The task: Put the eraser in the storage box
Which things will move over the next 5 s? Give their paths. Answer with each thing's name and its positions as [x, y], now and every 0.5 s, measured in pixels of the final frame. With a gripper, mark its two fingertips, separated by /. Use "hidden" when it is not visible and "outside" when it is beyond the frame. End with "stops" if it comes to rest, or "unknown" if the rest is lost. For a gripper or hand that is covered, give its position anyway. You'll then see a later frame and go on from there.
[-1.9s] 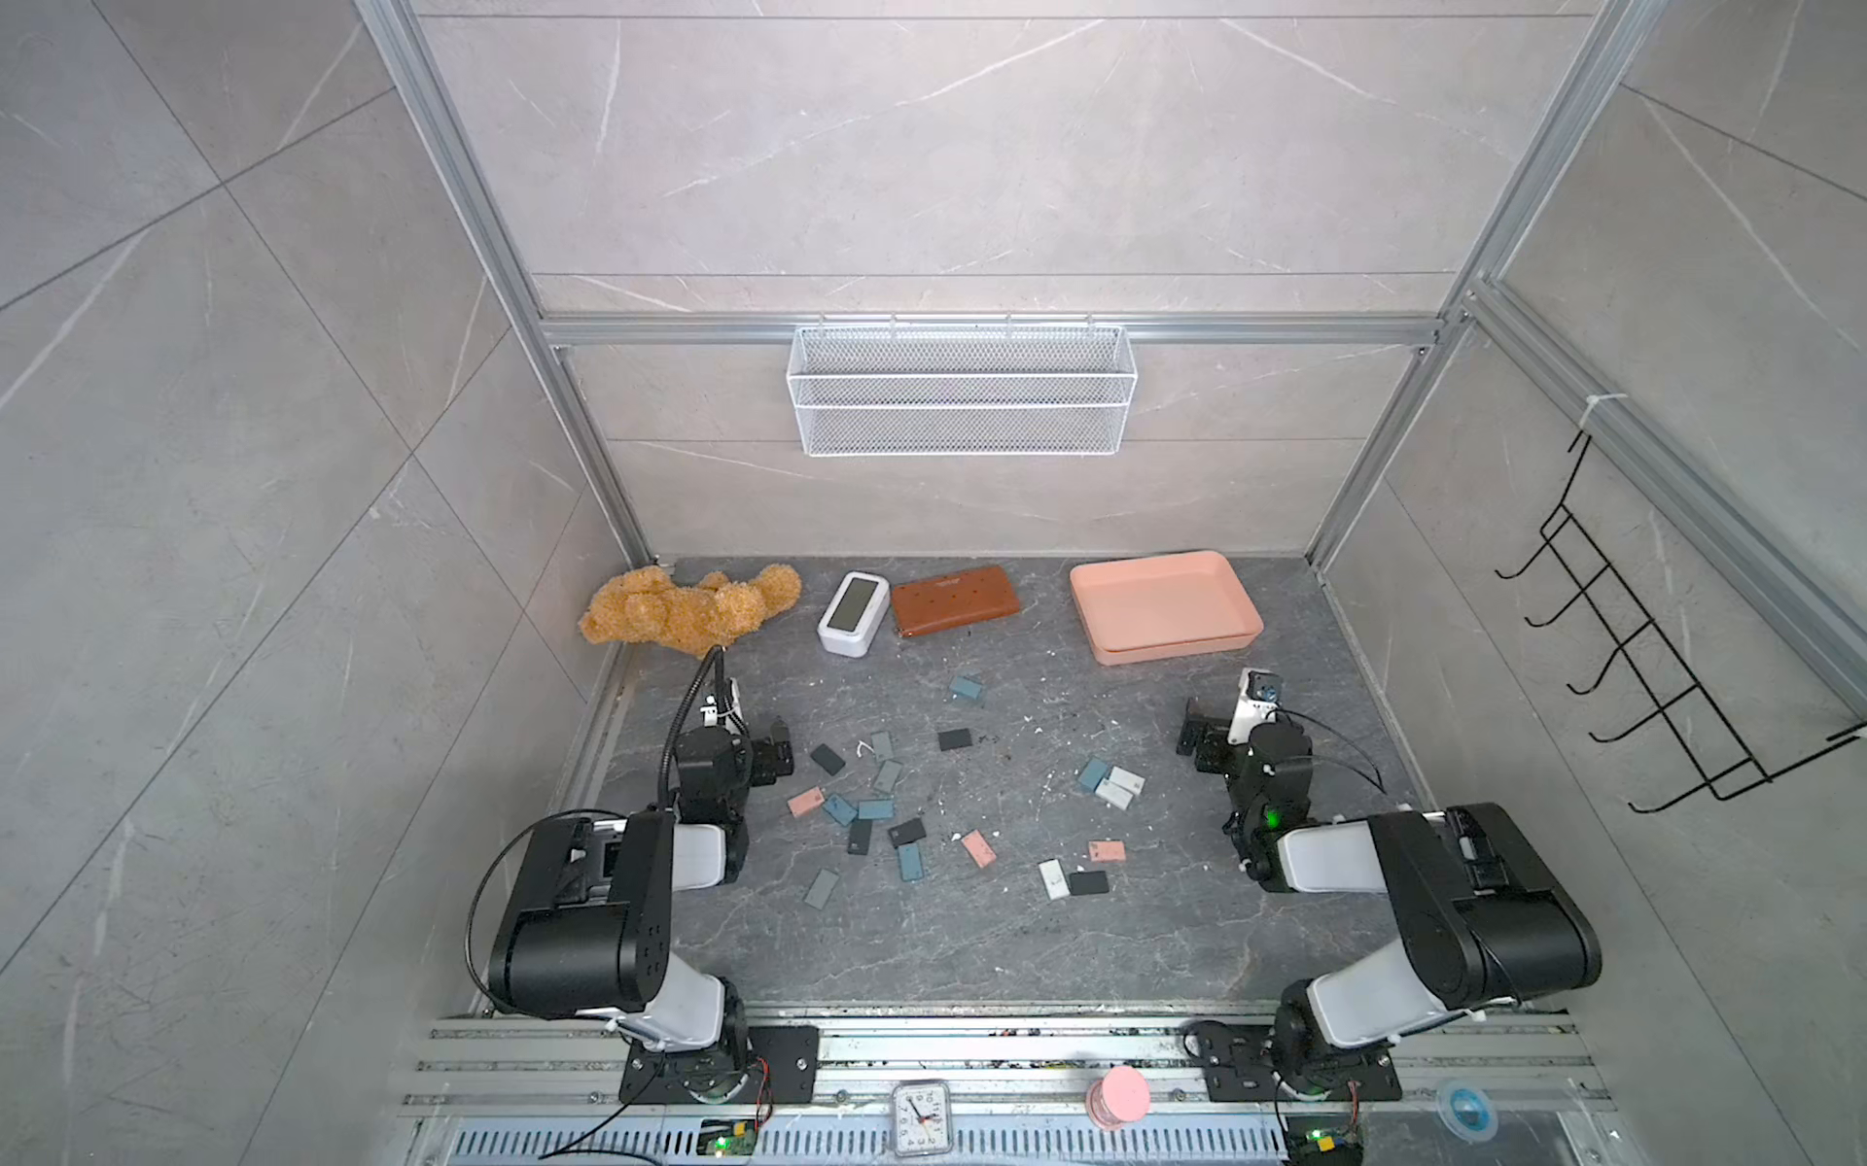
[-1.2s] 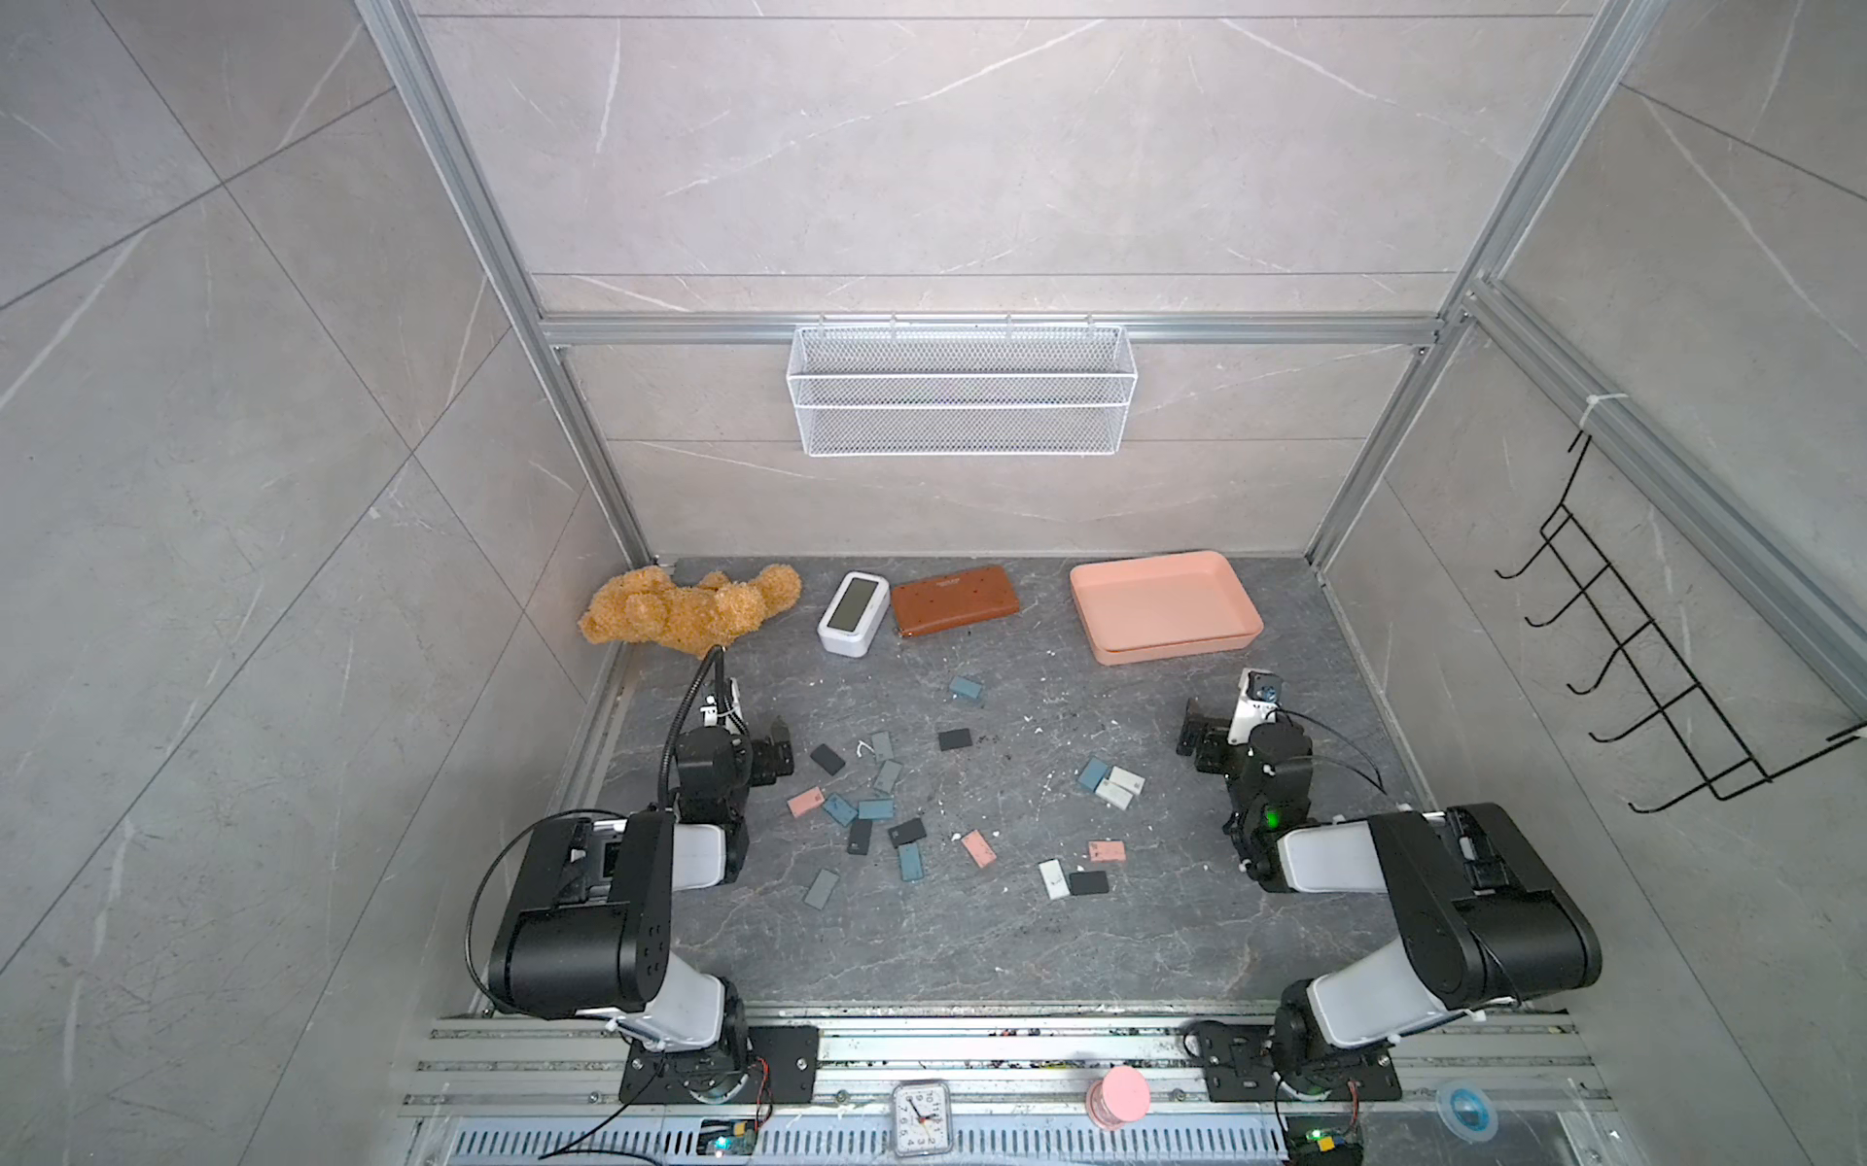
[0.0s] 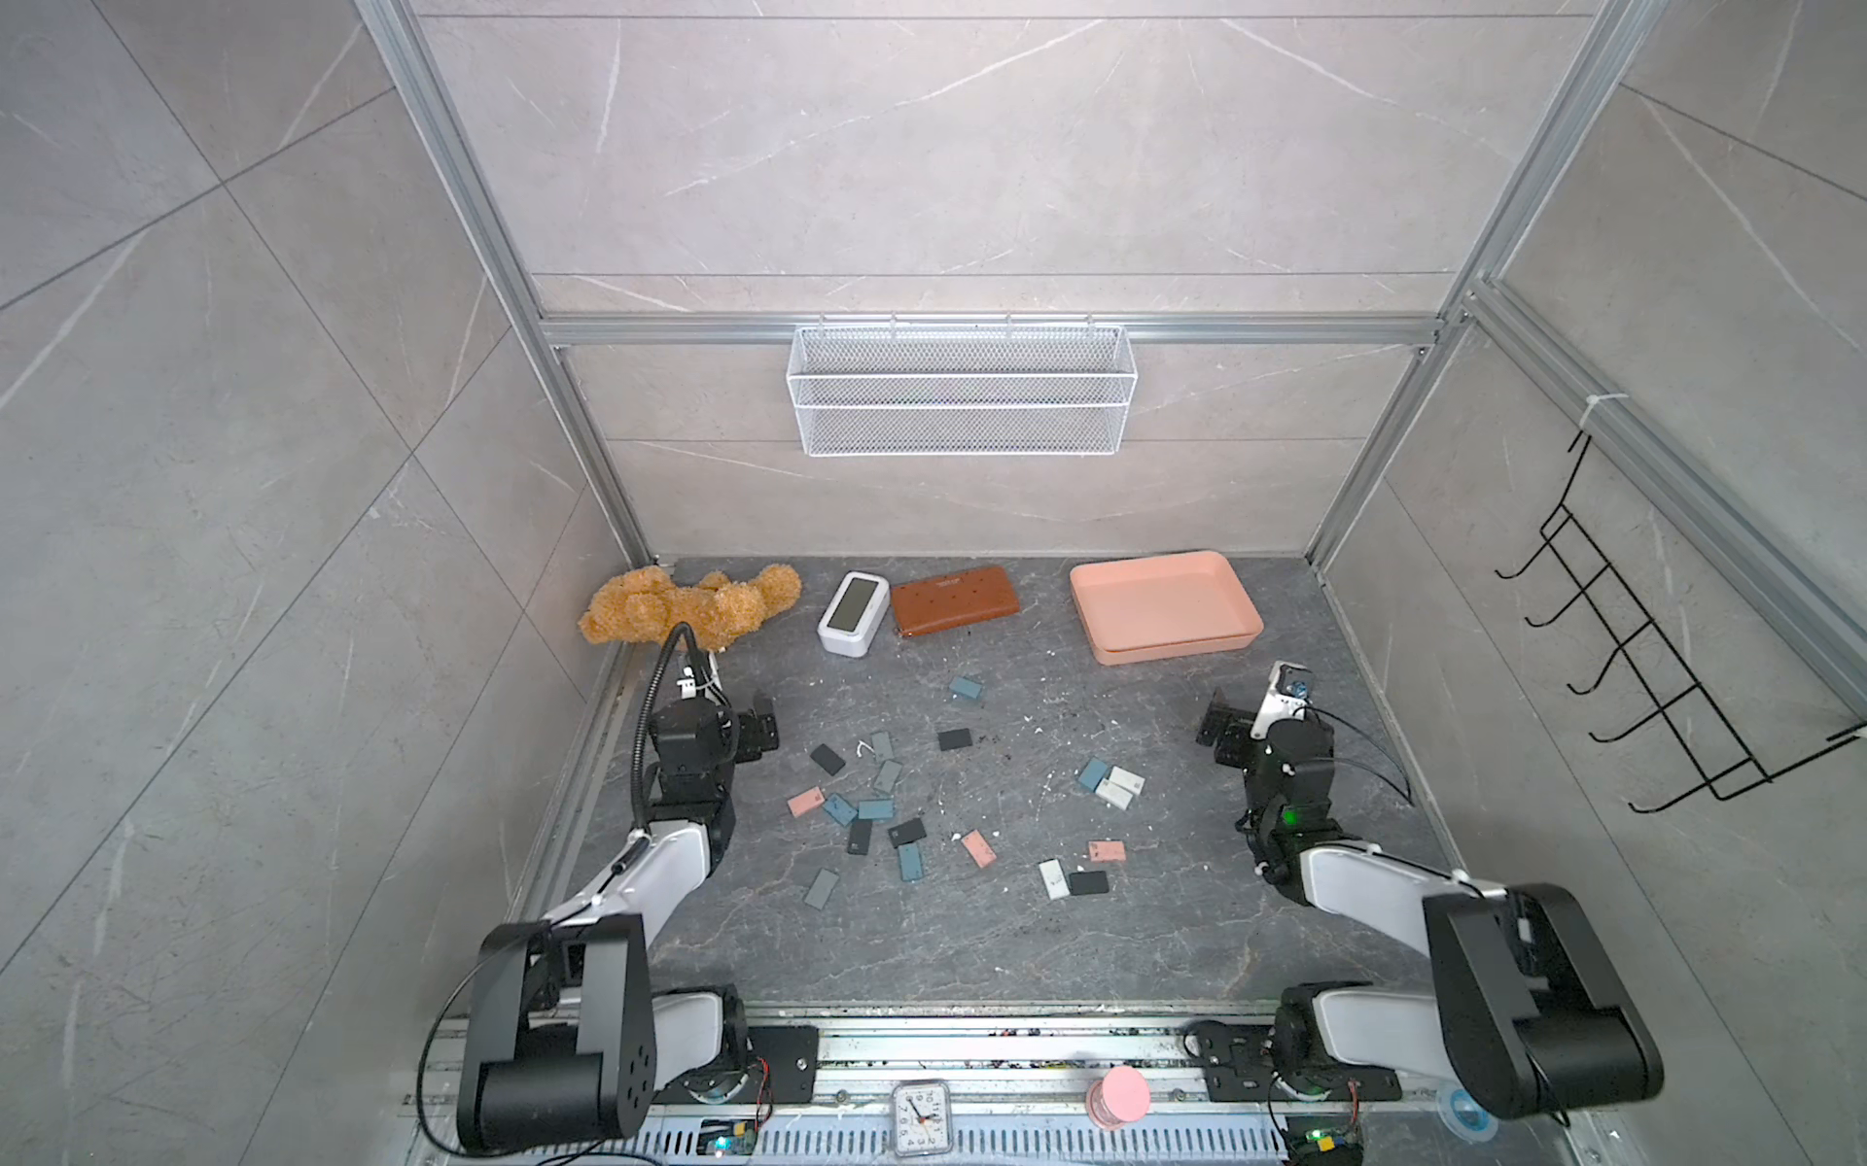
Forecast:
pink storage tray: [1164, 606] [1164, 606] [1164, 606] [1164, 606] [1163, 607] [1158, 616] [1139, 643] [1116, 651] [1087, 656] [1044, 661] [1031, 695]
robot's left gripper: [683, 707]/[756, 694] [671, 726]/[740, 685] [805, 713]/[876, 685] [882, 695]/[952, 674] [898, 680]/[968, 664] [898, 678]/[969, 664] [901, 681]/[971, 664] [903, 692]/[971, 669] [888, 712]/[957, 686] [868, 715]/[936, 685] [842, 725]/[907, 688]
robot's right gripper: [1216, 691]/[1291, 707] [1228, 632]/[1301, 665] [1181, 656]/[1240, 696] [1133, 648]/[1181, 685] [1126, 637]/[1161, 667] [1134, 659]/[1158, 675] [1177, 711]/[1196, 720] [1189, 724]/[1192, 725] [1143, 714]/[1144, 714] [1099, 718]/[1101, 718] [1095, 756]/[1097, 756]

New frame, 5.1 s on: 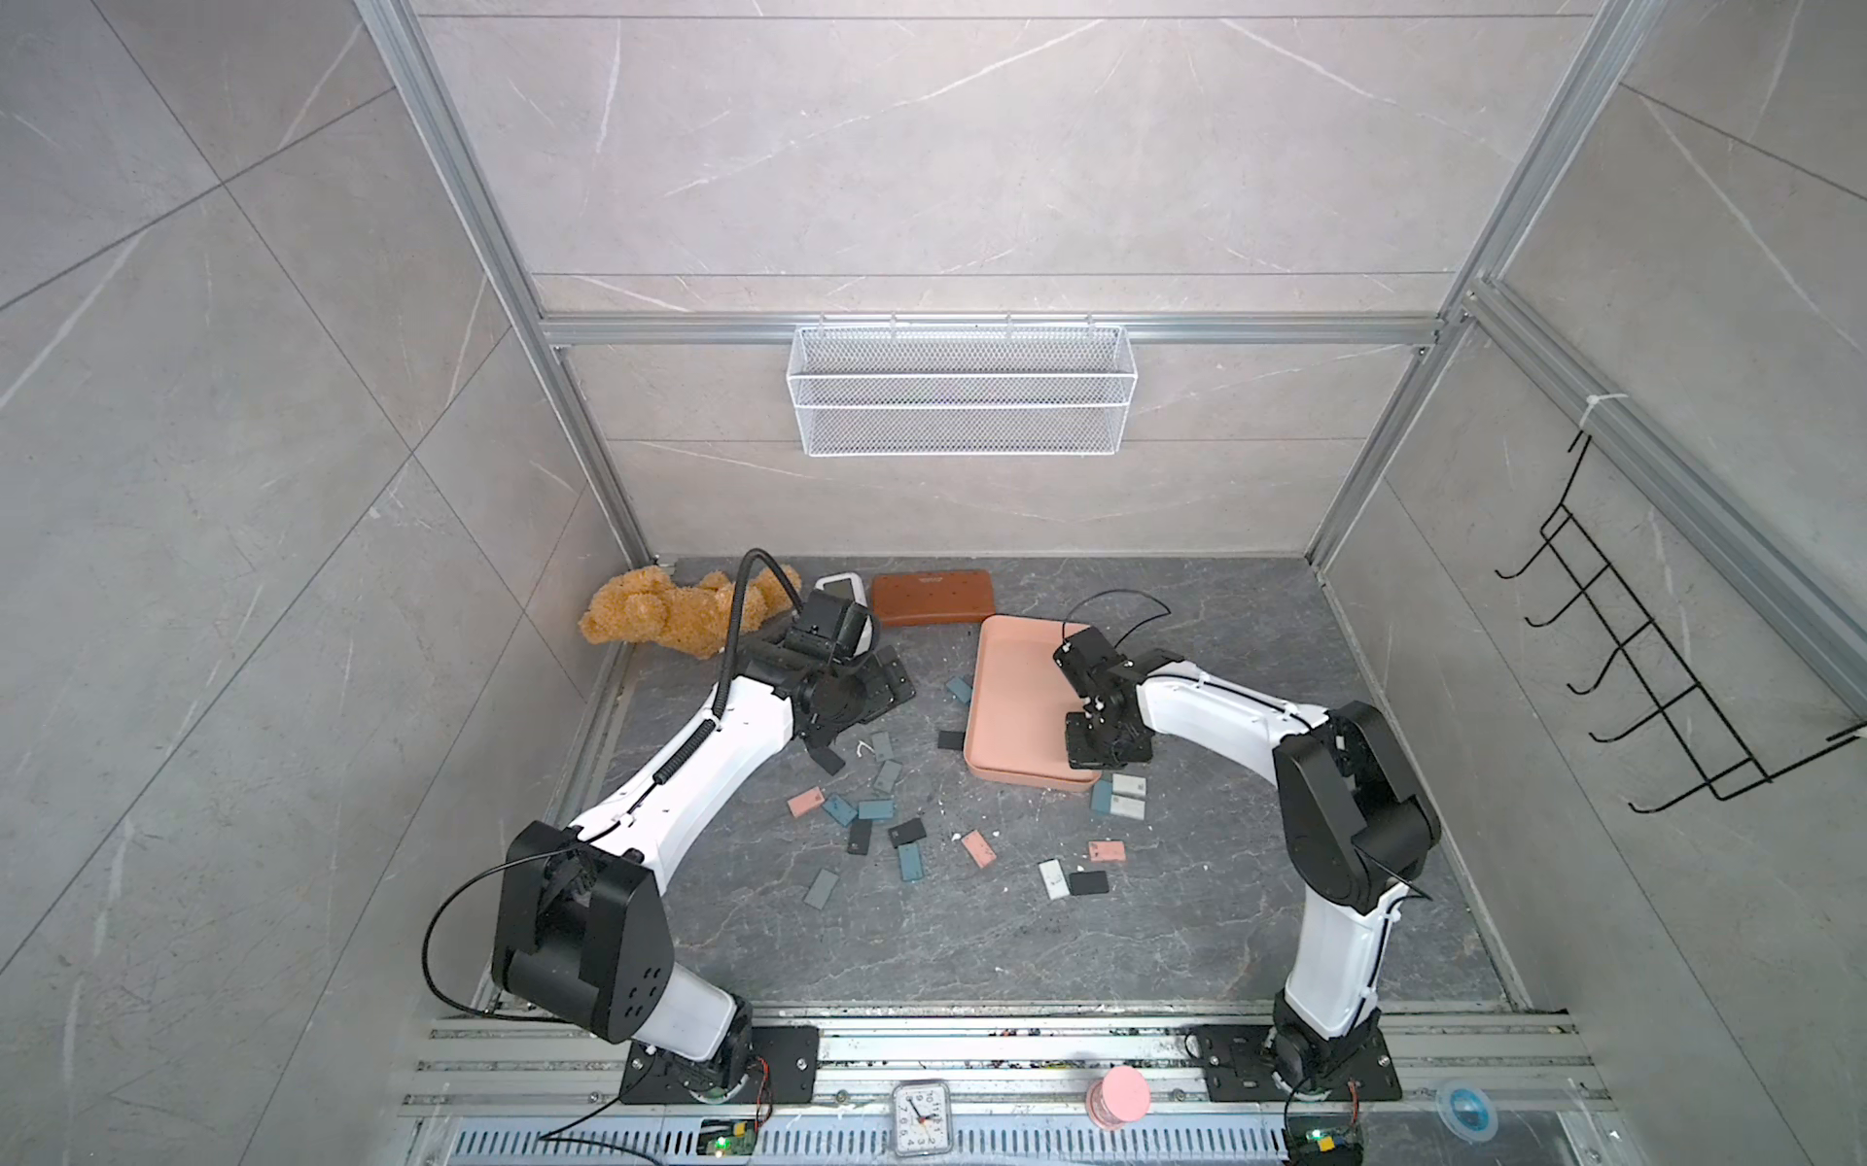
pink storage tray: [1030, 700] [1000, 725] [979, 735] [977, 731] [1007, 715] stops
blue eraser: [960, 691] [925, 702] [903, 707] [896, 708] hidden hidden hidden hidden hidden hidden hidden
black eraser: [951, 740] [926, 752] [906, 755] stops
robot's left gripper: [842, 725]/[906, 687] [846, 723]/[909, 685] [843, 723]/[906, 684] [847, 725]/[908, 685] [857, 732]/[918, 689] [871, 739]/[933, 698] [905, 737]/[968, 700] [937, 744]/[1004, 714] stops
robot's right gripper: [1095, 762]/[1097, 762] [1074, 787]/[1076, 787] [1041, 786]/[1043, 786] [1055, 775]/[1057, 775] [1074, 769]/[1076, 769] [1078, 770]/[1099, 769] [1084, 744]/[1146, 746] [1123, 755]/[1196, 767] [1112, 777]/[1167, 789] stops

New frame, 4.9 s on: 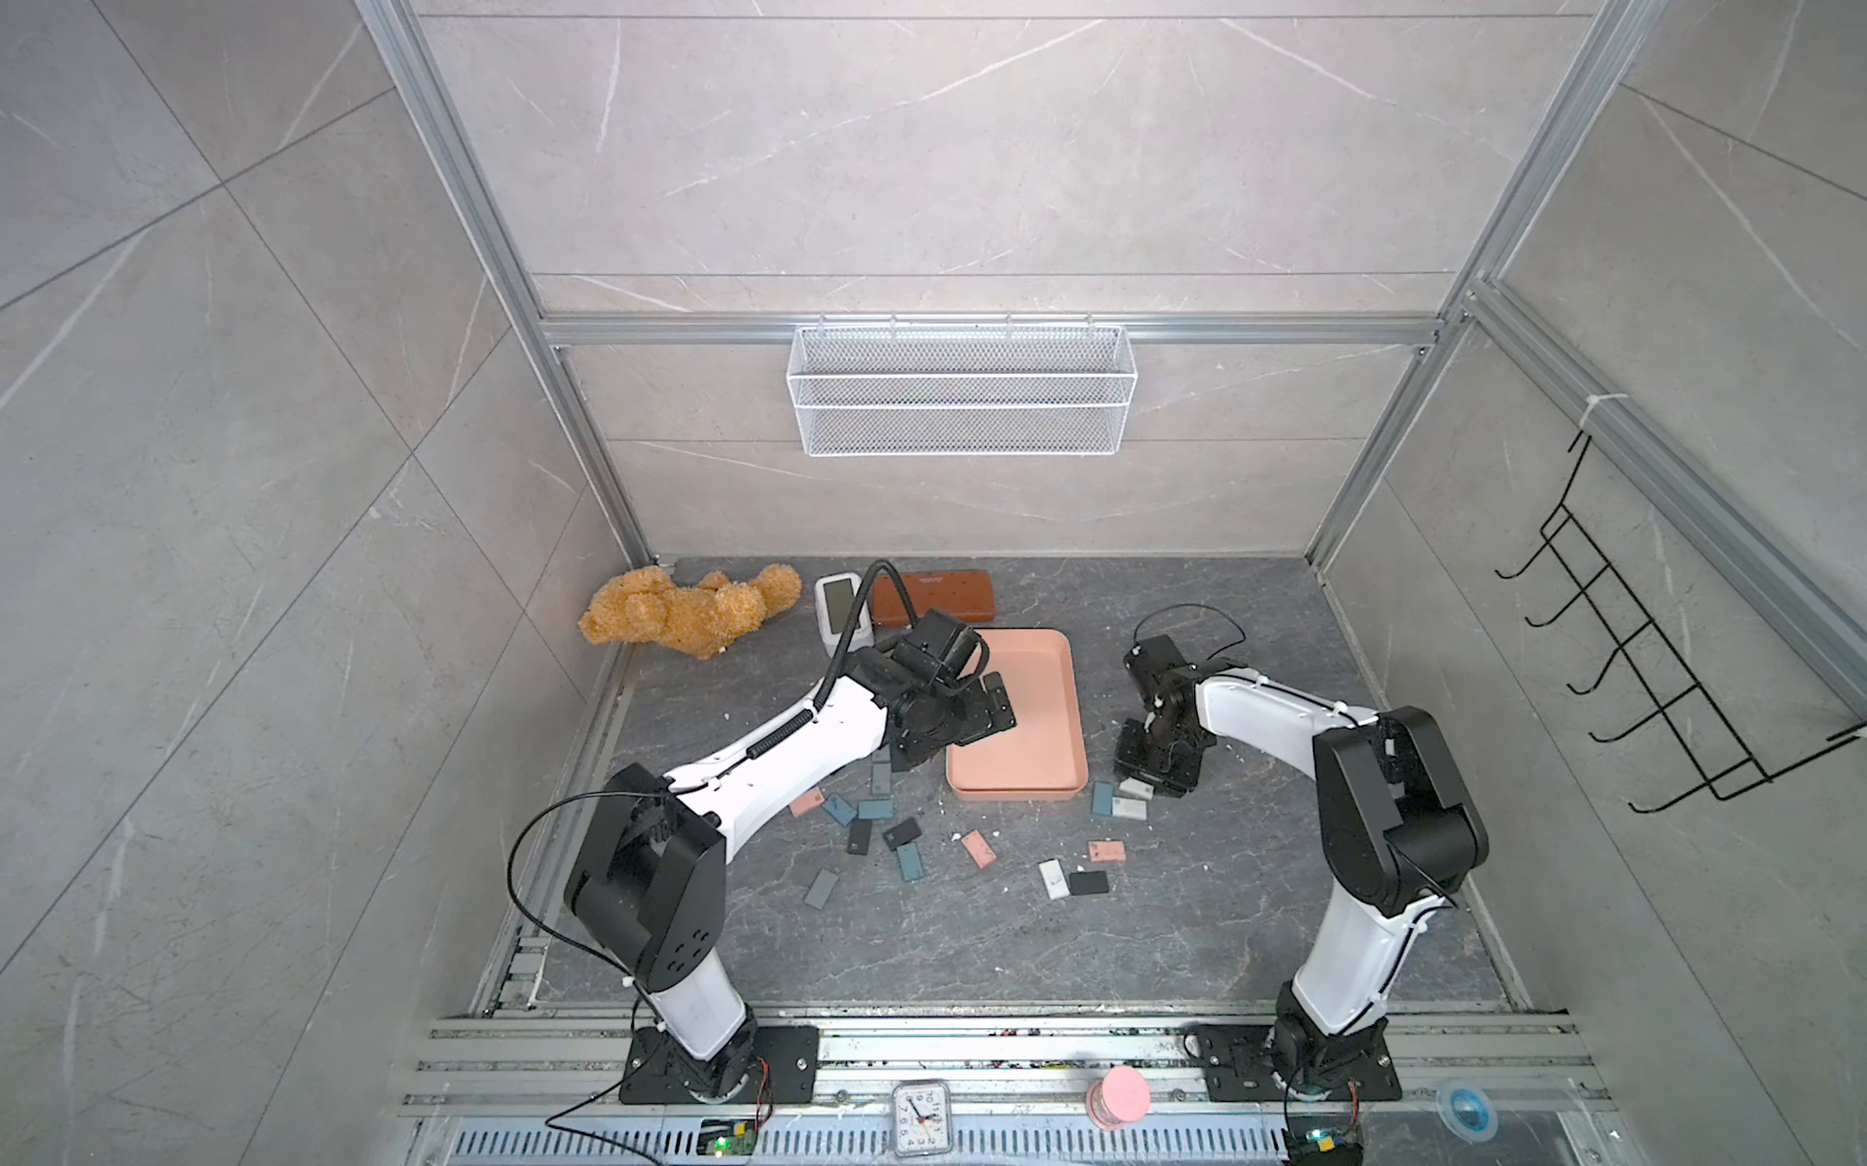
robot's left gripper: [941, 744]/[1008, 716] [937, 745]/[1005, 719] [936, 745]/[1004, 719] [934, 747]/[1002, 720] [933, 747]/[1000, 720] [933, 748]/[1002, 722] [933, 748]/[1002, 722] [928, 718]/[995, 691] [871, 729]/[931, 691] [847, 735]/[906, 694] [846, 735]/[906, 697]
robot's right gripper: [1122, 779]/[1153, 791] [1142, 755]/[1169, 784] [1127, 725]/[1188, 759] [1099, 729]/[1159, 748] [1100, 765]/[1161, 785] [1127, 776]/[1170, 787] [1143, 781]/[1164, 785] [1117, 702]/[1133, 704] [974, 660]/[989, 660] [963, 702]/[979, 703] [948, 674]/[966, 676]

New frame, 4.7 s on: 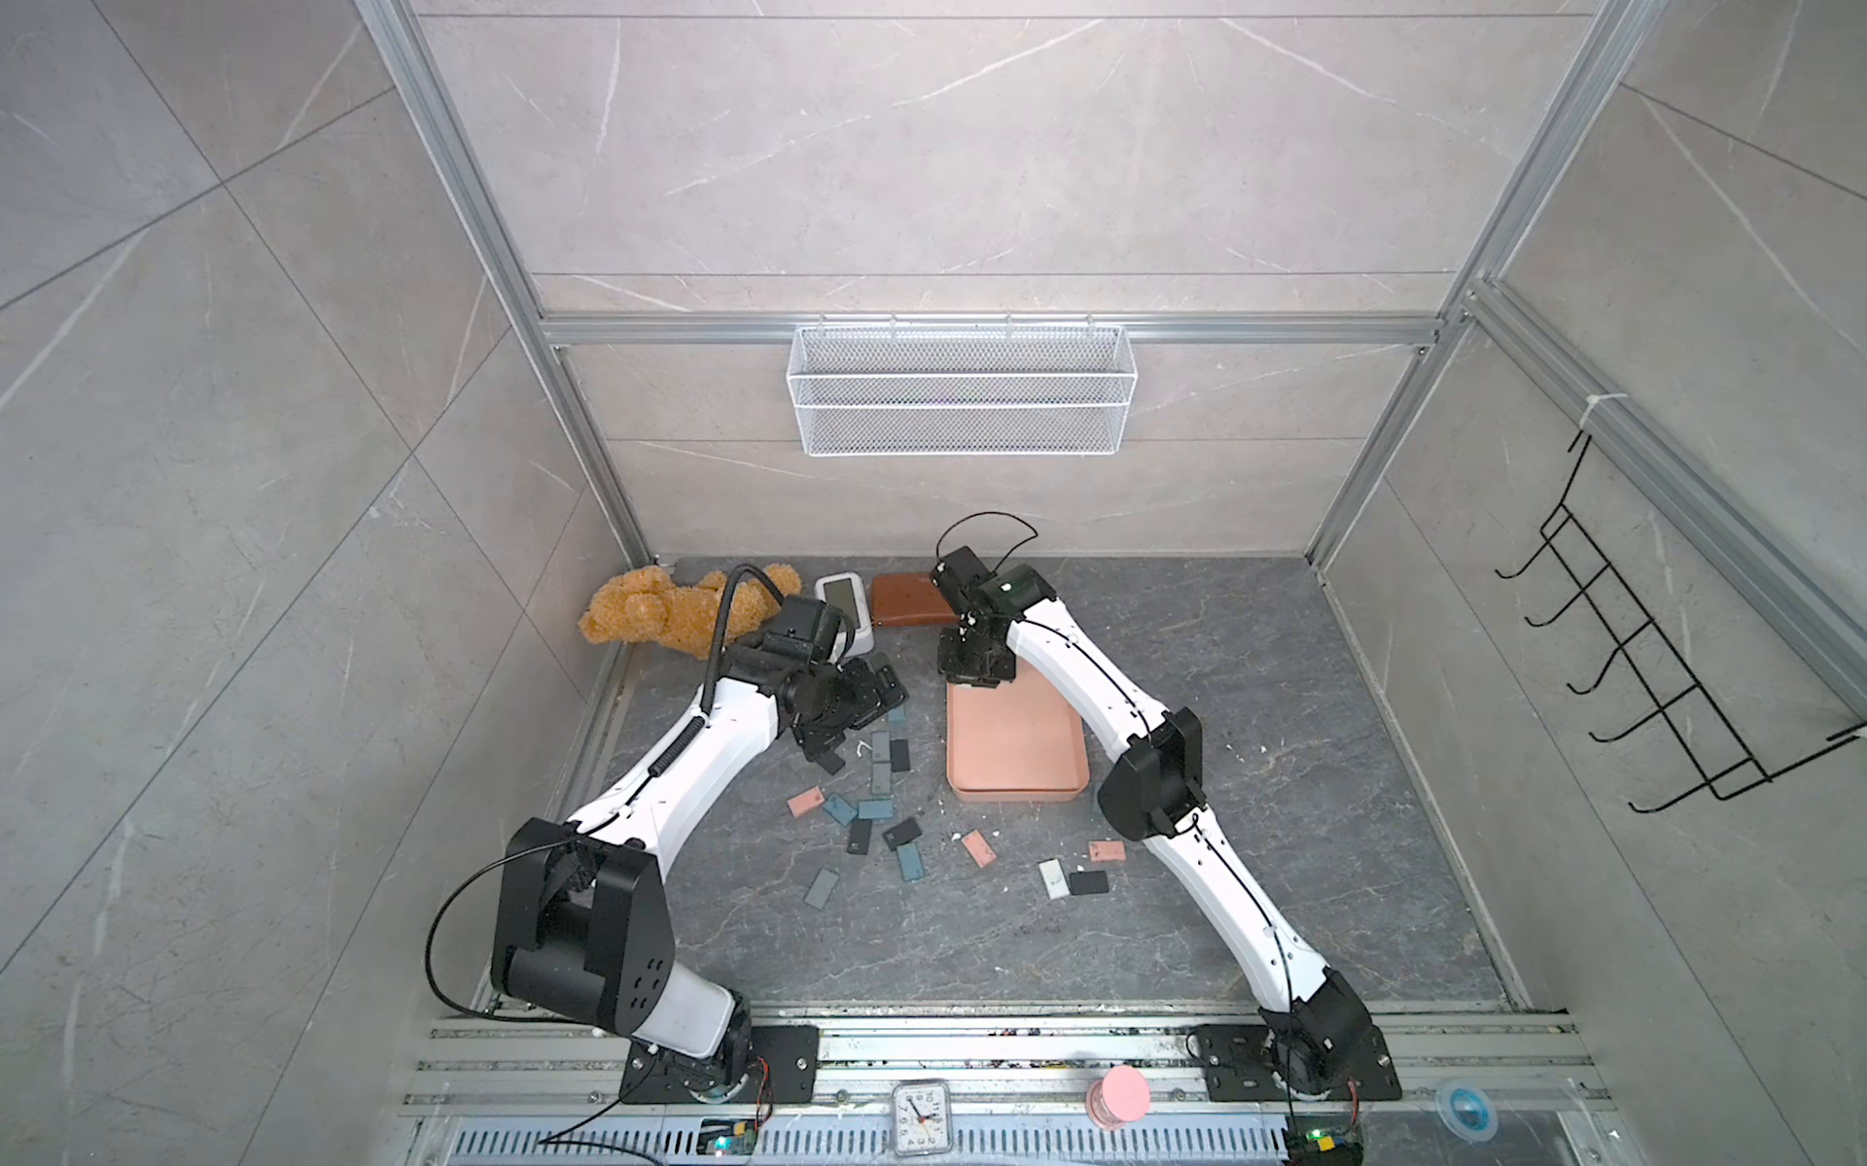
robot's right gripper: [954, 680]/[970, 682] [947, 671]/[965, 674] [948, 669]/[963, 671] [952, 663]/[967, 666] [966, 659]/[985, 663] [965, 663]/[988, 668] [961, 682]/[984, 685] [967, 683]/[982, 685] [960, 679]/[981, 682] [957, 676]/[995, 681] [958, 639]/[1025, 639]

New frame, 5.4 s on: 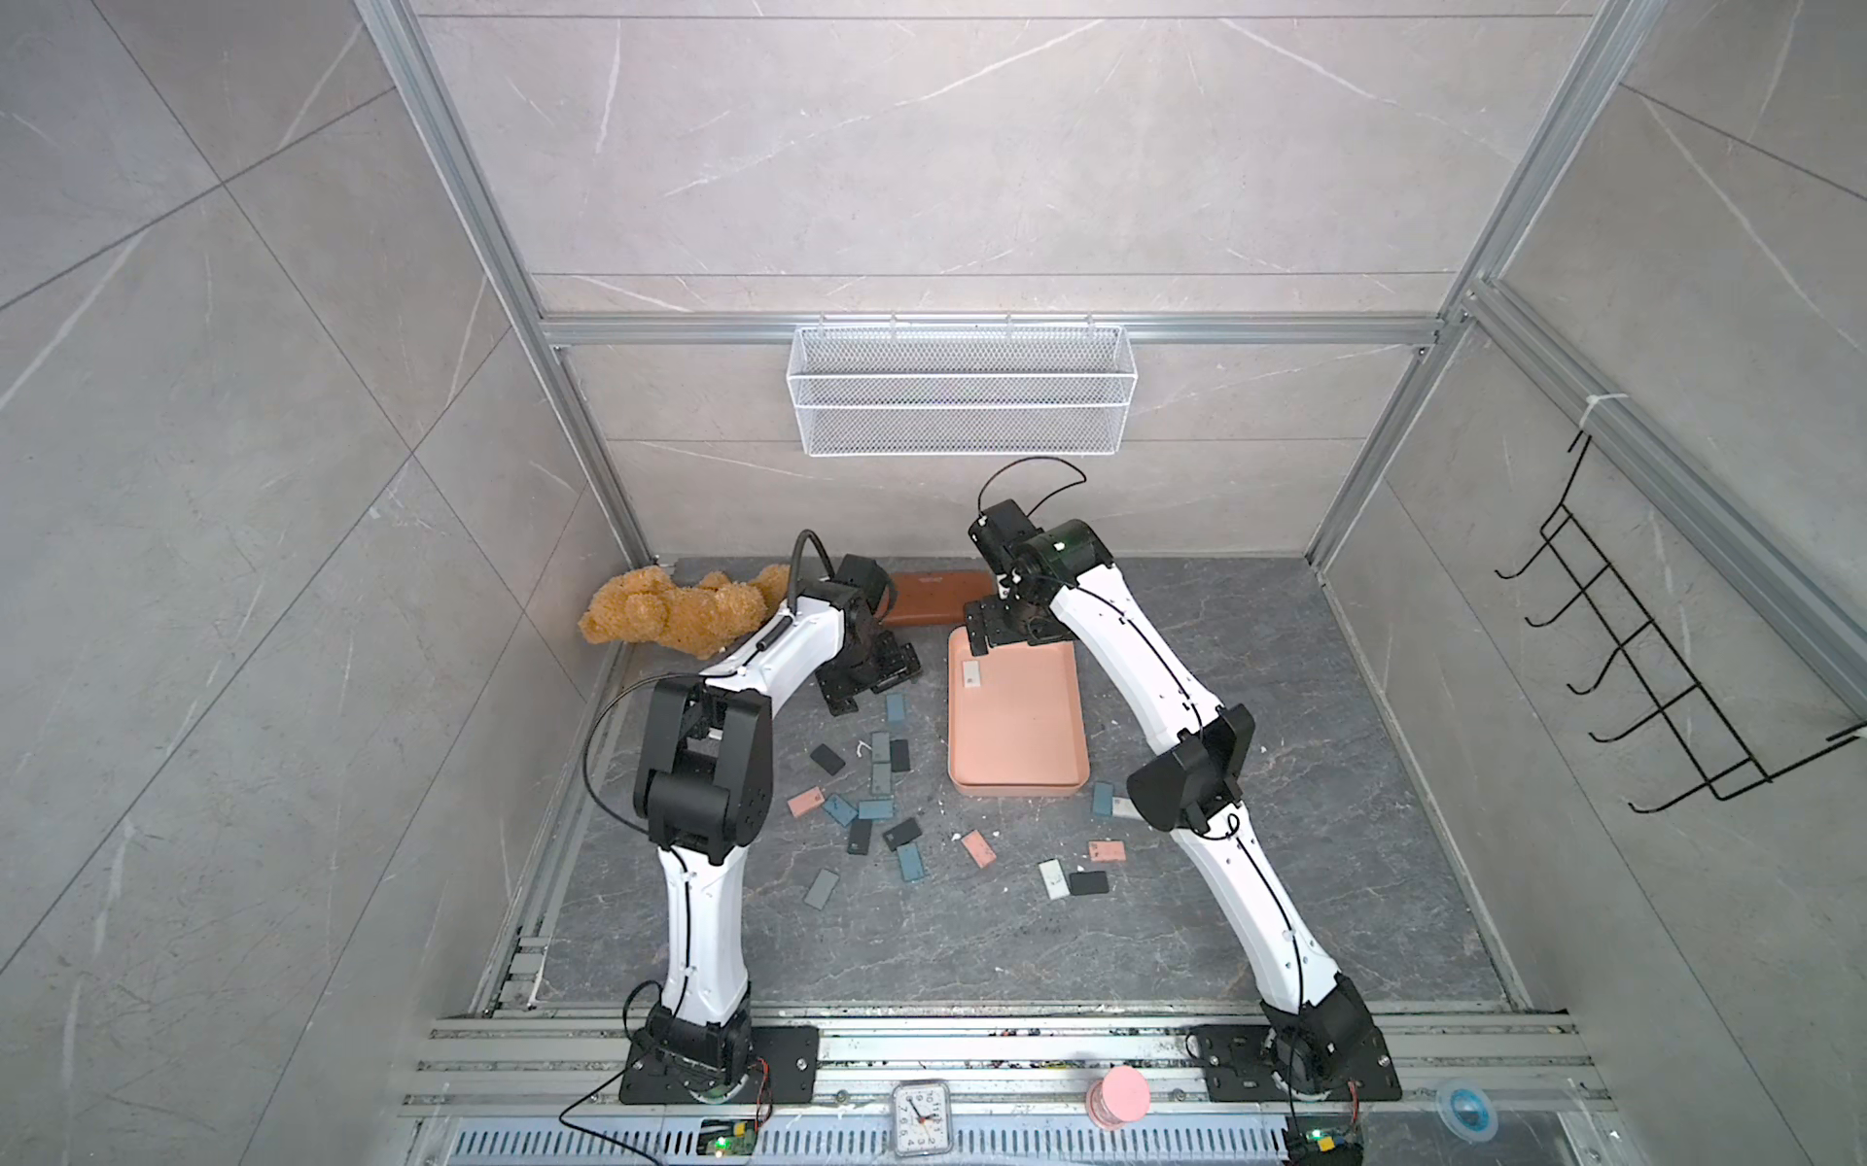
blue eraser: [896, 708] [896, 708] [896, 708] [896, 708] hidden hidden hidden [992, 670] stops
robot's left gripper: [860, 707]/[914, 680] [872, 702]/[911, 689] [883, 708]/[918, 699] [890, 712]/[904, 710] [907, 687]/[920, 685] [975, 633]/[988, 631] [985, 661]/[997, 658] [988, 662]/[1001, 659] [988, 671]/[1003, 668] [987, 678]/[1013, 673] [1003, 652]/[1052, 642]
robot's right gripper: [981, 645]/[1049, 634] [1019, 692]/[1088, 681] [1024, 705]/[1093, 700] [1037, 715]/[1106, 714] [1055, 701]/[1124, 707] [1073, 711]/[1141, 721] [1073, 712]/[1139, 724] [1075, 710]/[1141, 724] [1076, 714]/[1141, 728] [1085, 732]/[1151, 746] [1116, 786]/[1185, 797]

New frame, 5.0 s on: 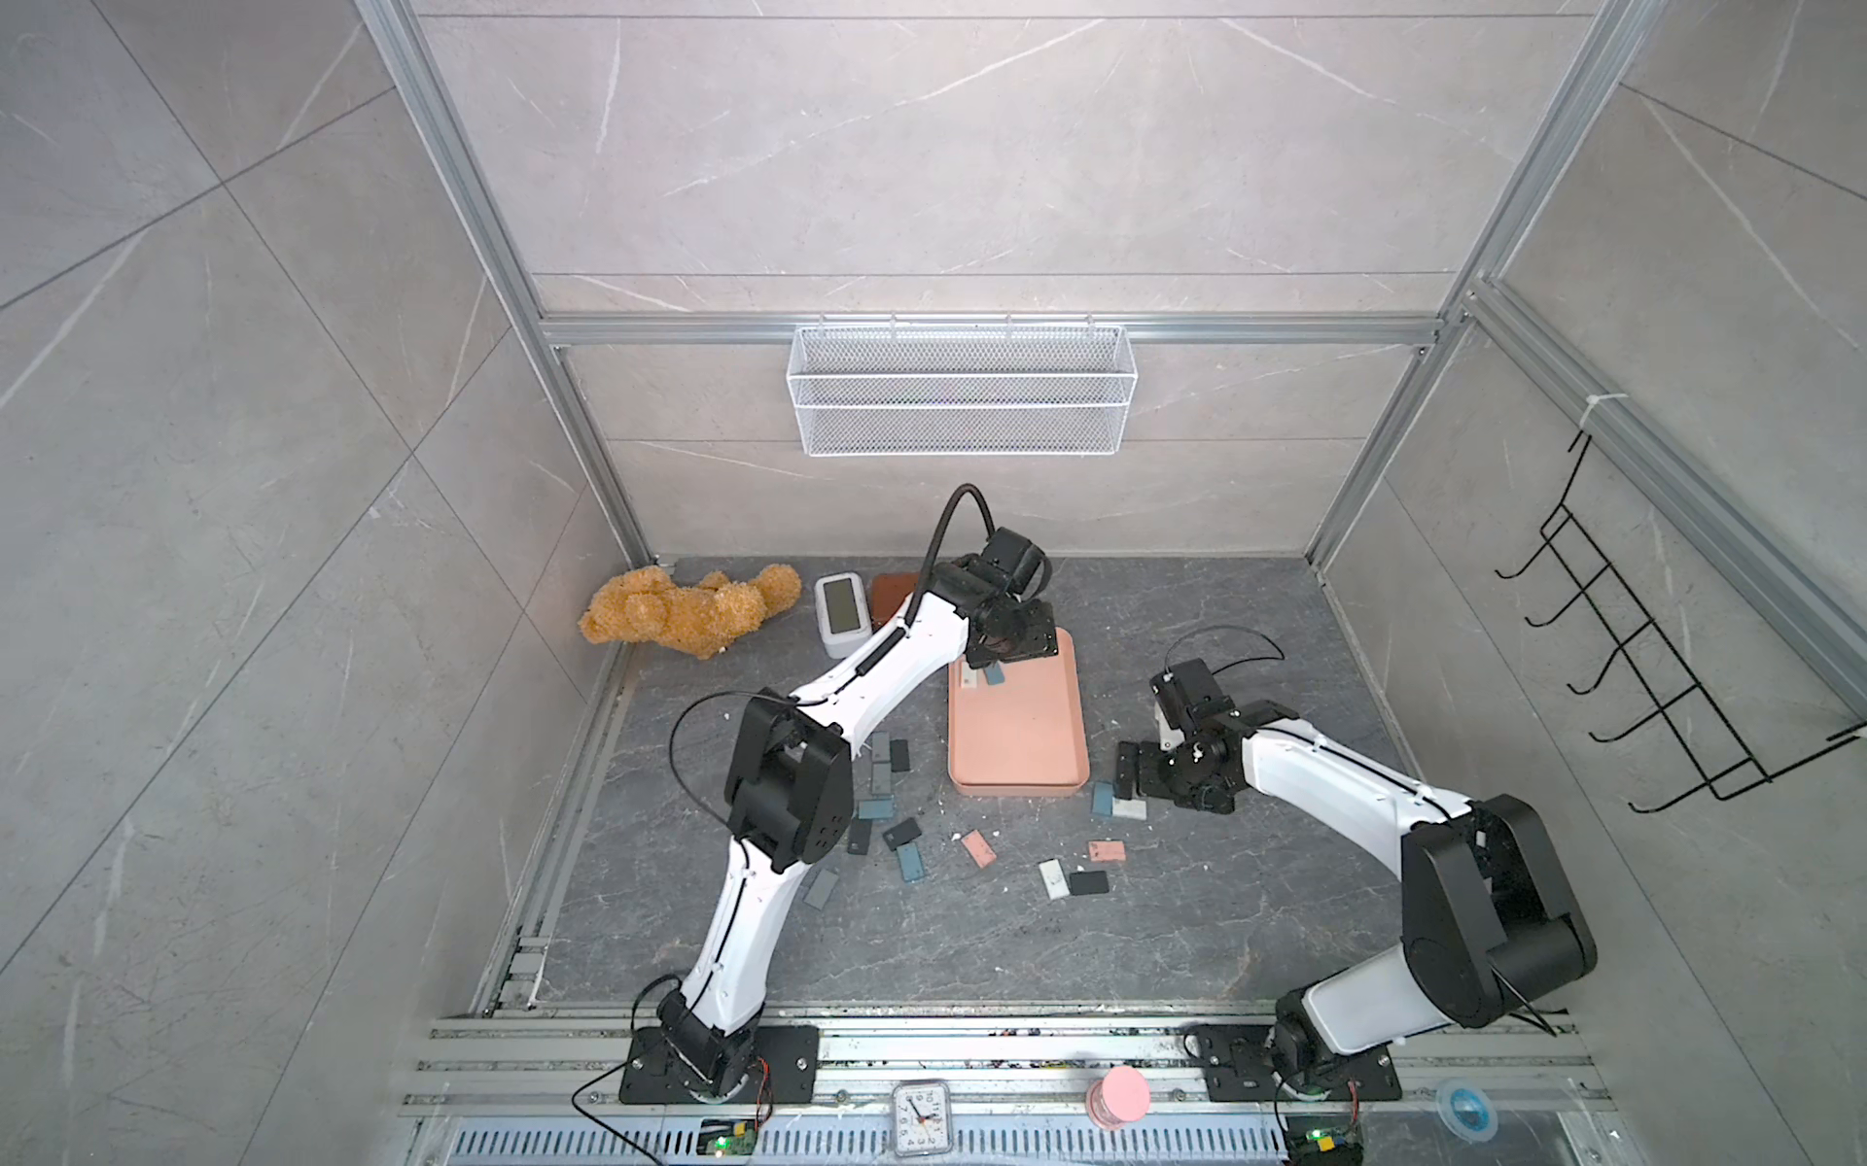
white eraser: [1129, 807] hidden hidden hidden [1111, 770] [1103, 767] [1114, 778] stops
robot's left gripper: [1003, 652]/[1052, 642] [995, 702]/[1064, 685] [998, 703]/[1067, 683] [988, 713]/[1057, 692] [988, 713]/[1057, 692] [981, 716]/[1050, 695] stops
robot's right gripper: [1115, 786]/[1185, 797] [1134, 829]/[1207, 841] [1121, 804]/[1190, 813] [1103, 786]/[1167, 795] [1093, 769]/[1153, 793] [1090, 748]/[1148, 769] [1105, 772]/[1164, 787] [1111, 791]/[1164, 802] [1112, 787]/[1149, 792] [1101, 782]/[1120, 784] [1103, 781]/[1118, 783]

